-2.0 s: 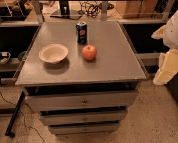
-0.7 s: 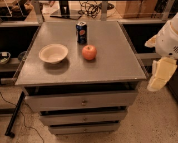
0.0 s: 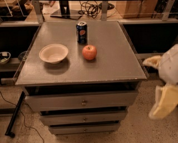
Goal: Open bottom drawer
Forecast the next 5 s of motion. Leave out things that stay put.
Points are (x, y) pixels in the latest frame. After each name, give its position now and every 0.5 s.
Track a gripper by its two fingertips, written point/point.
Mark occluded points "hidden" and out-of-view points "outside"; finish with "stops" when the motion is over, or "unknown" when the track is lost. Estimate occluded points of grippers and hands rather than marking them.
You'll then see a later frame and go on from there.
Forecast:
robot gripper: (144, 63)/(151, 116) (137, 83)/(149, 136) (134, 93)/(147, 142) (130, 99)/(142, 142) (124, 109)/(132, 142) (122, 112)/(128, 142) (119, 113)/(123, 142) (117, 113)/(119, 142) (116, 113)/(117, 142) (115, 119)/(116, 142) (115, 125)/(115, 142)

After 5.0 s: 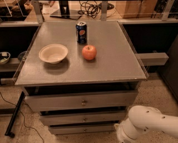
robot gripper: (115, 125)/(115, 142) (113, 128)/(113, 142) (108, 135)/(106, 142) (108, 134)/(106, 142) (109, 134)/(105, 142) (109, 130)/(105, 142) (108, 130)/(104, 142) (107, 129)/(101, 142) (106, 128)/(100, 142) (105, 127)/(98, 142) (103, 127)/(97, 142)

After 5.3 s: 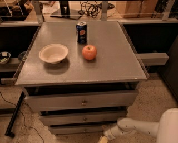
robot gripper: (102, 126)/(96, 142) (102, 125)/(94, 142) (102, 123)/(93, 142) (101, 122)/(93, 141) (100, 121)/(92, 141) (101, 122)/(93, 142) (102, 125)/(97, 142) (104, 129)/(101, 142) (105, 130)/(102, 142) (104, 128)/(100, 142) (103, 125)/(98, 142)

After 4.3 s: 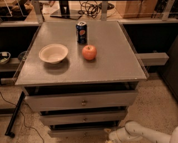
robot gripper: (104, 130)/(101, 142) (103, 126)/(99, 142) (103, 122)/(97, 142) (102, 124)/(96, 142) (101, 125)/(95, 142) (101, 126)/(97, 142) (103, 132)/(100, 142) (104, 133)/(103, 142) (104, 131)/(101, 142) (103, 129)/(99, 142) (102, 128)/(98, 142)

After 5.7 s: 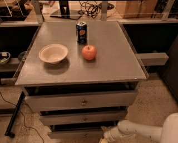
robot gripper: (102, 127)/(97, 142) (101, 126)/(96, 142) (100, 126)/(95, 142) (99, 126)/(94, 141) (98, 128)/(95, 137) (96, 132)/(95, 137) (95, 134)/(94, 137) (95, 134)/(94, 136) (97, 132)/(95, 138) (99, 129)/(95, 140) (100, 126)/(95, 142)

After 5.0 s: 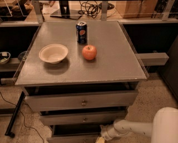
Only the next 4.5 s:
robot gripper: (100, 126)/(95, 142) (100, 127)/(95, 142) (101, 128)/(96, 142) (101, 130)/(96, 142) (100, 135)/(97, 140) (100, 136)/(97, 141) (100, 134)/(98, 141) stops

